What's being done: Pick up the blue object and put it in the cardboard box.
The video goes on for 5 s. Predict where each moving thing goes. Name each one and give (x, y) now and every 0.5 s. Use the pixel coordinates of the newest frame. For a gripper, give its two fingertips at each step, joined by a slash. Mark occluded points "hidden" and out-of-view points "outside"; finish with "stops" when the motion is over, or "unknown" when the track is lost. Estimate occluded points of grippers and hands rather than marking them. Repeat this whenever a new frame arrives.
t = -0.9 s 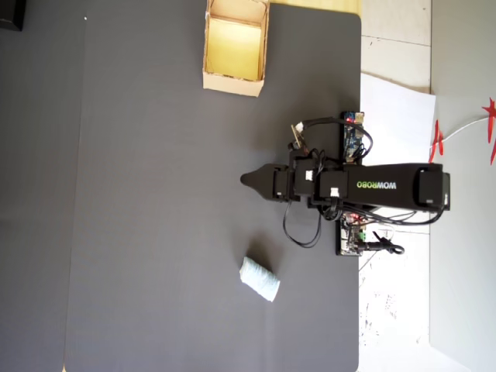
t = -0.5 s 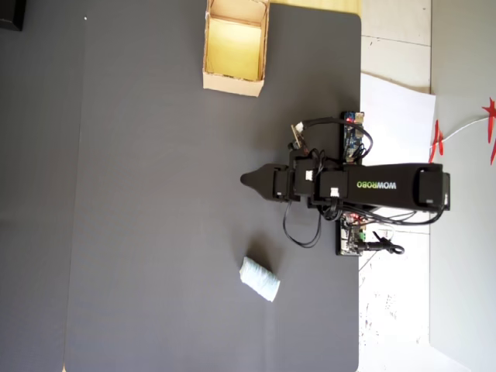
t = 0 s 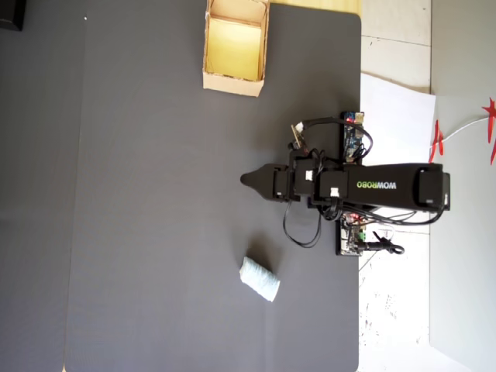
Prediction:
black robot gripper: (241, 179)/(245, 180) (241, 179)/(245, 180) (241, 179)/(245, 180) (241, 179)/(245, 180) (241, 179)/(245, 180) (247, 213)/(250, 211) (253, 246)/(255, 242) (261, 268)/(262, 263) (251, 299)/(263, 277) (250, 302)/(263, 279) (248, 298)/(260, 280)

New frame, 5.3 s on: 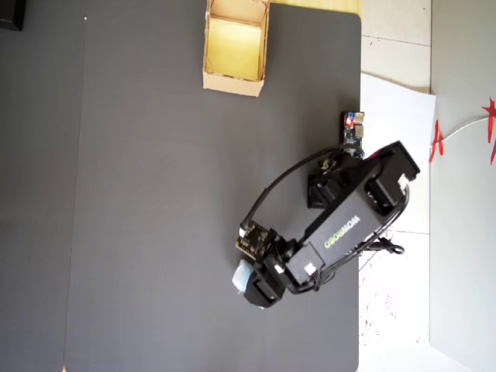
light blue yarn spool: (253, 284) (243, 251) (229, 193) (234, 99) (241, 44) (243, 51) (240, 58) stops
black robot gripper: (246, 296)/(258, 281) (235, 259)/(246, 251) (220, 194)/(231, 194) (228, 91)/(237, 100) (237, 27)/(245, 44) (238, 28)/(248, 49) (235, 49)/(247, 71) (237, 103)/(246, 116) (238, 157)/(245, 162) (239, 189)/(244, 189) (240, 189)/(245, 189)

